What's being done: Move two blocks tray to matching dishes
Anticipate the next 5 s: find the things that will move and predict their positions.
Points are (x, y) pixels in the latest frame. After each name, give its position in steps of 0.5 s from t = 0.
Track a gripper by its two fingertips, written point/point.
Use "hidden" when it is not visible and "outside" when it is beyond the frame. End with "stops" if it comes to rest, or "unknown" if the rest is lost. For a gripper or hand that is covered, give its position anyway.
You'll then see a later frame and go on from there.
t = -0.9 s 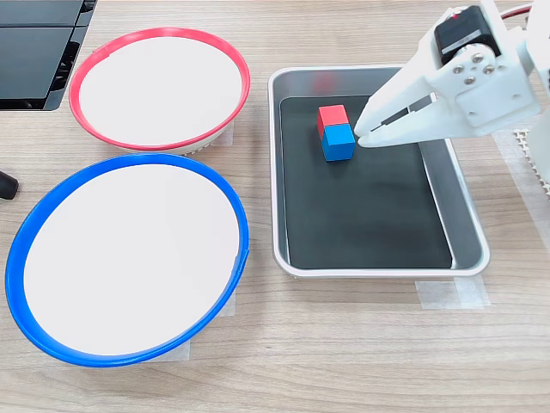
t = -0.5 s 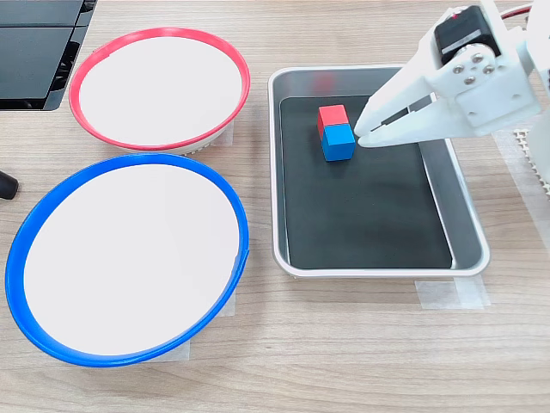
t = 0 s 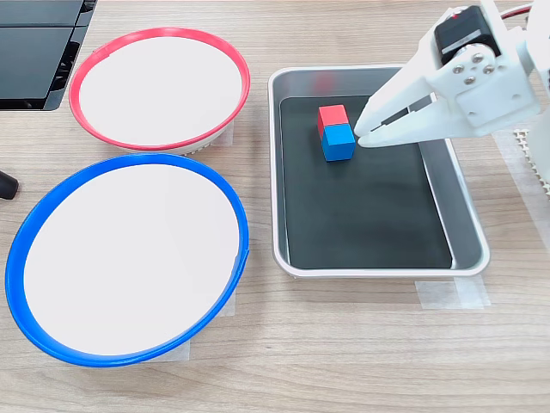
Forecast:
blue cube: (339, 143) (339, 143) (339, 143) (346, 145) (238, 204) (143, 253) (133, 255) stops
red cube: (333, 123) (333, 123) (333, 123) (333, 123) (333, 123) (333, 123) (333, 123) (319, 118) (251, 94) (184, 70) (158, 100)
gripper: (373, 119)/(373, 119) (396, 117)/(395, 116) (376, 113)/(337, 120) (349, 138)/(334, 141) (248, 122)/(232, 121) (180, 202)/(128, 215) (345, 92)/(338, 93) (346, 111)/(314, 119) (342, 113)/(330, 115) (192, 51)/(178, 47) (183, 57)/(131, 48)

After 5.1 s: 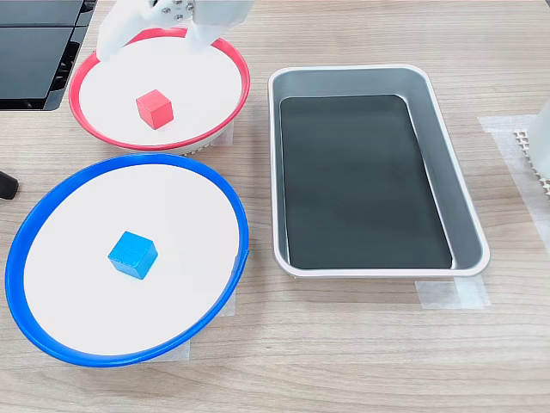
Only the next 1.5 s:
gripper: (179, 59)/(123, 48) (284, 36)/(284, 36) (374, 128)/(374, 128) (374, 129)/(374, 129)

